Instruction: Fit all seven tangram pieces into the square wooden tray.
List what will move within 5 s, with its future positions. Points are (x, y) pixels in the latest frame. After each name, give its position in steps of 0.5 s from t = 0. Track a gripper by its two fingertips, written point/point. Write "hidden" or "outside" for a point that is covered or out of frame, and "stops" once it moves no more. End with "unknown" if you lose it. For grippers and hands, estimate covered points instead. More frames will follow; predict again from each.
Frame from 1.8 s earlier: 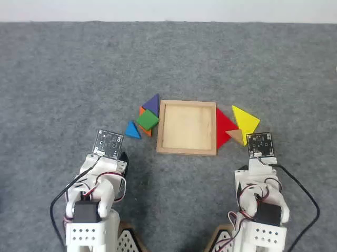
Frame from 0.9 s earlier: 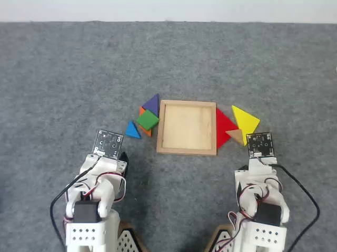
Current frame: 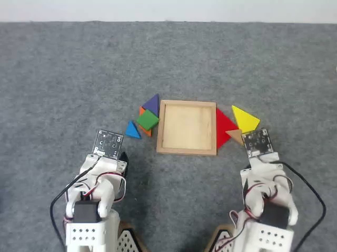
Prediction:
large yellow triangle: (245, 123) (246, 124) (247, 125) (249, 127) (253, 143) (253, 146) (252, 143) (253, 137) (257, 130) stops
right gripper: (253, 162)/(257, 161) (249, 147)/(254, 146) (246, 133)/(250, 131) (244, 119)/(248, 117) (262, 126)/(267, 126) (260, 139)/(264, 139) (251, 141)/(256, 141) (257, 138)/(261, 138) (263, 132)/(270, 132) (248, 130)/(265, 129) (246, 134)/(270, 130)

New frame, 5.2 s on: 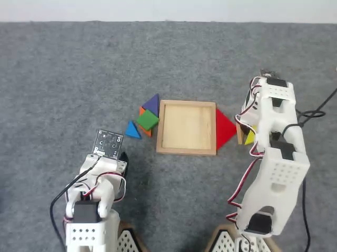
large yellow triangle: (258, 129) (259, 129) (260, 128) (261, 127) (261, 126) (261, 126) (260, 125) (260, 122) stops
right gripper: (246, 134)/(271, 129) (247, 133)/(272, 128) (249, 132)/(274, 126) (250, 128)/(274, 122) (250, 127)/(274, 120) (248, 129)/(273, 121) (246, 132)/(272, 122) (249, 128)/(270, 119) (247, 129)/(268, 118) (247, 128)/(266, 116) (248, 127)/(265, 116)

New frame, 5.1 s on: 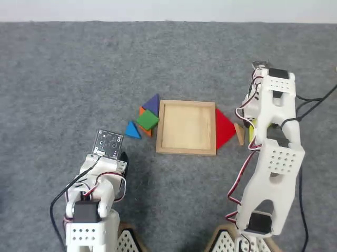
large yellow triangle: (258, 122) (246, 117) (194, 117) (178, 123) (179, 127) (180, 127) (177, 127) (173, 128) (173, 128) (172, 128) (167, 128)
right gripper: (248, 127)/(264, 116) (236, 119)/(253, 110) (185, 122)/(200, 111) (166, 127)/(183, 115) (173, 126)/(186, 118) (187, 123)/(191, 121) (181, 127)/(185, 126) (173, 128)/(177, 126) (176, 125)/(179, 123) (190, 126)/(194, 124) (183, 126)/(187, 124)

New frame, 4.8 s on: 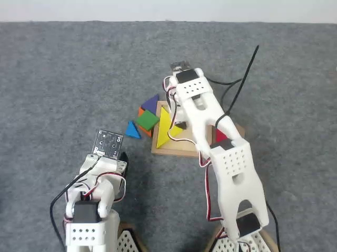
large red triangle: (223, 129) (223, 129) (223, 129) (223, 129) (229, 129) (234, 129) (237, 126) (240, 123) (241, 122) (241, 122) (242, 125)
small tan triangle: (240, 133) (240, 133) hidden hidden hidden hidden hidden (261, 149) hidden hidden hidden
right gripper: (184, 129)/(188, 127) (182, 122)/(185, 120) (209, 123)/(213, 122) (220, 133)/(224, 132) (223, 134)/(227, 133) (229, 134)/(234, 133) (238, 139)/(242, 138) (247, 143)/(251, 143) (237, 134)/(244, 132) (228, 123)/(244, 118) (231, 124)/(250, 118)

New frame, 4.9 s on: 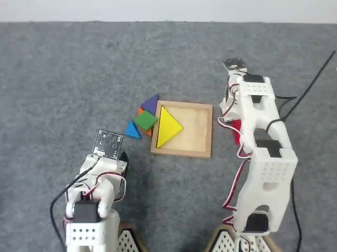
large red triangle: (242, 124) (244, 127) (245, 128) (246, 129) (247, 130) (247, 130) (248, 128) (249, 125) stops
right gripper: (231, 123)/(249, 118) (234, 125)/(253, 120) (235, 129)/(255, 123) (236, 132)/(257, 127) (237, 135)/(258, 128) (236, 135)/(258, 128) (236, 129)/(258, 123) (235, 123)/(259, 117) (235, 128)/(260, 118) (235, 133)/(261, 118) (236, 133)/(261, 118)

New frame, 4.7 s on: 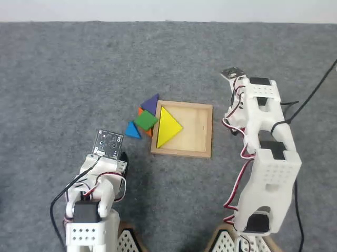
right gripper: (235, 134)/(261, 119) (236, 132)/(261, 117) (237, 129)/(261, 116) (239, 127)/(261, 114) (237, 123)/(261, 114) (235, 119)/(260, 114) (234, 115)/(260, 113) (235, 124)/(261, 121) (237, 125)/(261, 122) (239, 126)/(260, 123) (241, 125)/(260, 124)

